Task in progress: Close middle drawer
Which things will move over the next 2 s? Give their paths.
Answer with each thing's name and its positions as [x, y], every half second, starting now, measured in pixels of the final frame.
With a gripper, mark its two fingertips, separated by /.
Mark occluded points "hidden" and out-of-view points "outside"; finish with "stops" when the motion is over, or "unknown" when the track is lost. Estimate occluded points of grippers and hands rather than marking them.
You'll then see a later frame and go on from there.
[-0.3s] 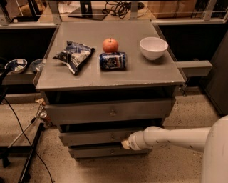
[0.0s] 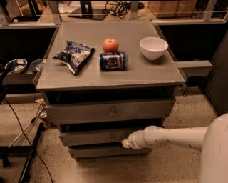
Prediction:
robot gripper: [122, 142]/[124, 139] [122, 140]/[125, 136] [122, 139]/[125, 135] [122, 138]/[125, 134] [121, 137]/[125, 133]

